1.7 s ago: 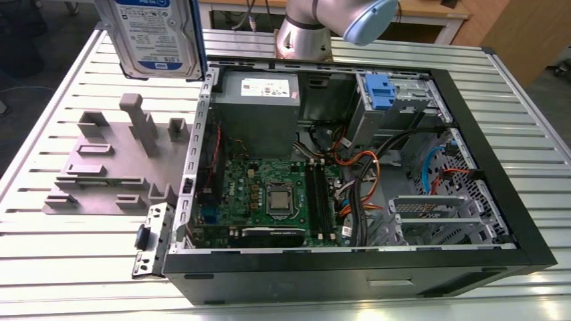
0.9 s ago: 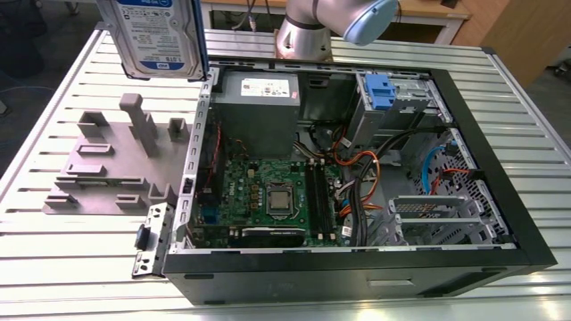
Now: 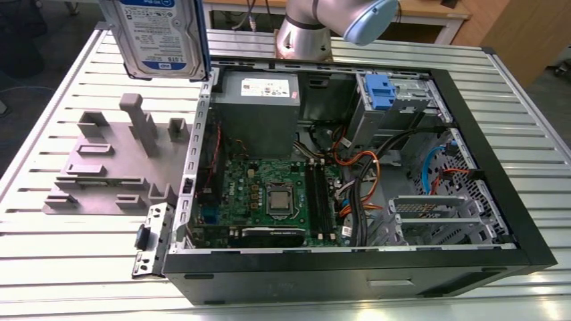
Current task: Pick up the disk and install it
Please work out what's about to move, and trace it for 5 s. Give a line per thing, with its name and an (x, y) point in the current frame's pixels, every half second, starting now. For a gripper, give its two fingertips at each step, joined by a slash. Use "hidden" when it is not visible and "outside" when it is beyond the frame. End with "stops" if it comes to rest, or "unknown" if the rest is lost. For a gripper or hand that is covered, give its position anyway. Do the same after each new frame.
hard disk in blue caddy: (155, 25) (156, 25) (157, 25) (159, 25) (161, 25) (162, 25) (164, 25) (165, 26) (167, 26) stops

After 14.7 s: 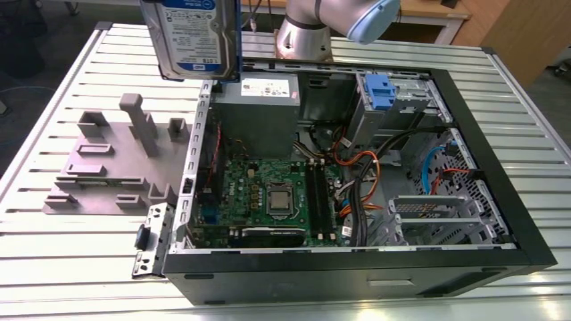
hard disk in blue caddy: (192, 27) (194, 27) (195, 27) (196, 27) (196, 27) (201, 27) (203, 27) (203, 29) (204, 30) (209, 30) (210, 31)
gripper: outside outside outside outside outside outside outside/(168, 1) outside/(167, 3) outside/(169, 4) outside/(175, 4) outside/(176, 4)

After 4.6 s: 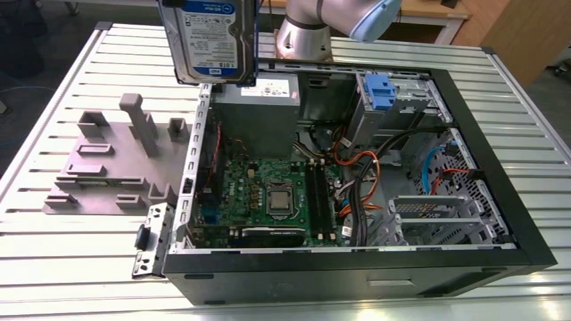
hard disk in blue caddy: (210, 30) (210, 31) (211, 31) (213, 32) (215, 32) (217, 32) (219, 32) (222, 33) (224, 33) stops
gripper: outside/(175, 4) outside/(176, 4) outside/(176, 6) outside/(176, 6) outside/(179, 6) outside/(183, 6) outside/(186, 7) outside/(188, 7) outside/(190, 7) outside/(194, 7) outside/(195, 10)

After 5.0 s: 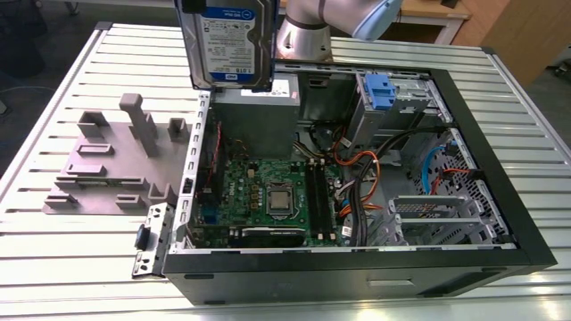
hard disk in blue caddy: (227, 36) (228, 39) (229, 40) (232, 40) (235, 40) (237, 41) (238, 41) (239, 41) (241, 41) (247, 41) (259, 42)
gripper: outside/(195, 10) (198, 2)/(194, 15) (199, 2)/(195, 15) (202, 3)/(198, 16) (205, 3)/(201, 16) (208, 3)/(204, 16) (209, 3)/(206, 16) (209, 3)/(206, 16) (209, 3)/(206, 16) (220, 4)/(217, 17) (234, 6)/(232, 19)

